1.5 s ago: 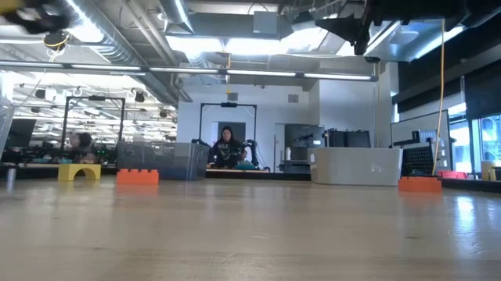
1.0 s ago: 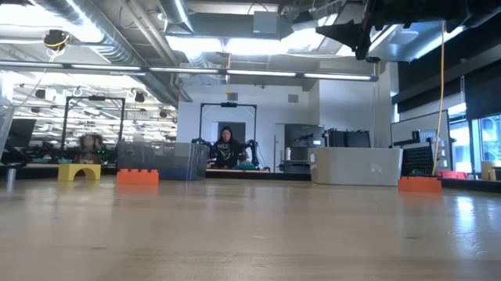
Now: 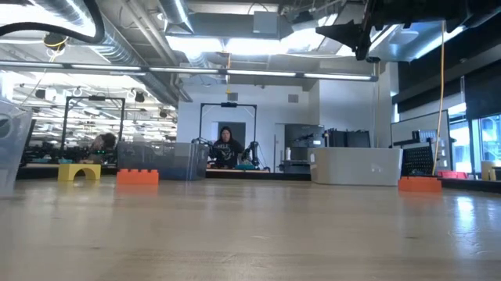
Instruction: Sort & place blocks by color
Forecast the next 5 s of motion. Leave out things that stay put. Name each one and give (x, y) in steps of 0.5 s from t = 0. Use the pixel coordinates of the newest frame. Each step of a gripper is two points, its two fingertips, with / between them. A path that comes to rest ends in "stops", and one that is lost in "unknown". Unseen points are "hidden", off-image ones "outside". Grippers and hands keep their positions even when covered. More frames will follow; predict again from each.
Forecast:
yellow arch block: (79, 172) (79, 172) (79, 172) (79, 172) (79, 172) (79, 172) (79, 172) (79, 172) (79, 172) (94, 161) (158, 109)
robot's left gripper: outside outside (104, 72)/(88, 52) (215, 23)/(215, 3) (218, 29)/(218, 6) (218, 31)/(218, 8) (172, 90)/(184, 83) (86, 147)/(101, 150) (76, 166)/(93, 170) (77, 173)/(86, 174) (174, 99)/(179, 93)
robot's right gripper: outside/(316, 30) outside/(316, 33) (318, 5)/(317, 38) (317, 7)/(317, 37) (317, 5)/(317, 35) (317, 5)/(317, 35) (317, 6)/(317, 36) stops

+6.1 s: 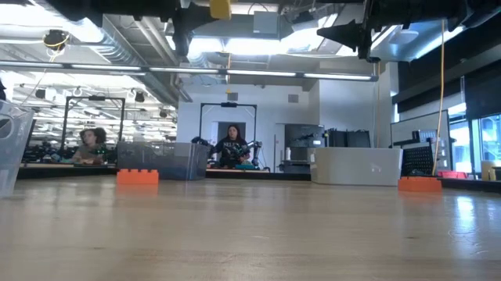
robot's left gripper: (230, 11)/outside outside outside outside outside outside (137, 57)/(139, 47) (197, 19)/outside (199, 24)/(202, 3) stops
robot's right gripper: (316, 1)/(317, 32) (316, 3)/(317, 33) (316, 8)/(317, 38) (316, 11)/(317, 41) (316, 11)/(317, 41) (316, 11)/(317, 41) (316, 11)/(317, 41) (316, 11)/(317, 40) (316, 10)/(317, 39) (316, 10)/(317, 39) (315, 32)/(323, 61)

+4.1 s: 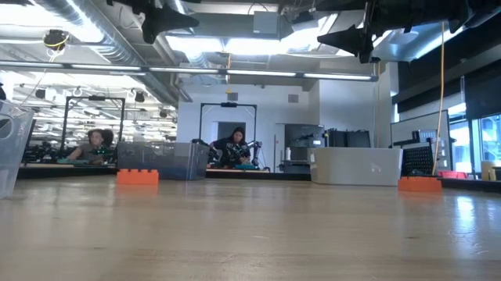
orange toy brick: (420, 184) (420, 184) (420, 184) (420, 184) (420, 184) (415, 179) (404, 143) (397, 87) hidden hidden hidden
robot's right gripper: (316, 10)/(317, 39) (316, 10)/(317, 39) (322, 53)/(335, 76) (410, 147)/(399, 147) (433, 183)/(410, 177) (427, 189)/(415, 185) (381, 142)/(376, 142) (428, 73)/(431, 87) outside outside outside

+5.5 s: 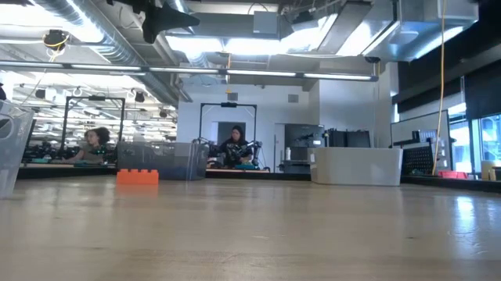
orange toy brick: (138, 177) (138, 177) (138, 177) (138, 177) (138, 177) (138, 177) (140, 177) (144, 177) (171, 143) (227, 69) (236, 57)
robot's left gripper: (199, 22)/(202, 1) (200, 17)/outside (200, 16)/outside (200, 17)/outside (164, 94)/(170, 87) (140, 152)/(139, 149) (134, 167)/(132, 168) (129, 175)/(127, 178) (147, 162)/(147, 162) (219, 70)/(219, 66) (229, 57)/(228, 53)
robot's right gripper: outside (294, 26)/(300, 54) (283, 20)/(283, 48) (295, 0)/(289, 31) (295, 2)/(289, 32) (295, 4)/(289, 34) (293, 9)/(290, 38) (293, 11)/(290, 40) (293, 9)/(290, 40) (271, 15)/(268, 40) (253, 50)/(253, 67)

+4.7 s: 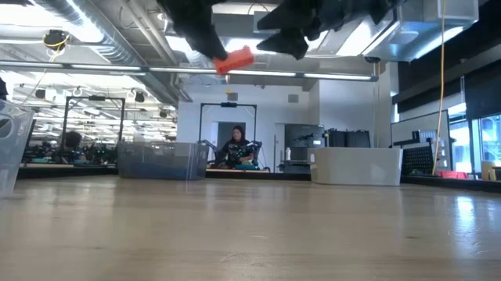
orange toy brick: (233, 60) (237, 55) (238, 55) (300, 71) (341, 70) (398, 47) (474, 34) hidden hidden hidden hidden
robot's left gripper: (225, 63)/(224, 60) (229, 57)/(228, 53) (229, 57)/(228, 53) (204, 56)/(204, 47) (191, 21)/outside (187, 17)/outside stops
robot's right gripper: (260, 26)/(258, 47) (244, 47)/(247, 65) (242, 49)/(243, 58) (280, 77)/(280, 83) (350, 58)/(350, 68) (358, 34)/(355, 50) outside outside outside outside outside

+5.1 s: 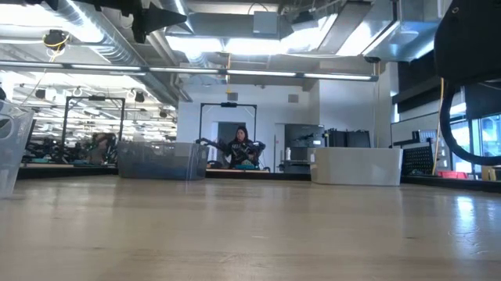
robot's left gripper: (187, 18)/outside (187, 18)/outside (188, 4)/outside (189, 1)/outside outside (145, 5)/(145, 5) (135, 74)/(135, 74) (135, 78)/(135, 78) stops
robot's right gripper: outside outside (306, 38)/(304, 65) outside/(316, 3) outside/(320, 3) outside/(320, 3) outside/(320, 3) outside/(332, 8) (362, 32)/(362, 32) (389, 22)/(389, 22) (421, 48)/(421, 48)

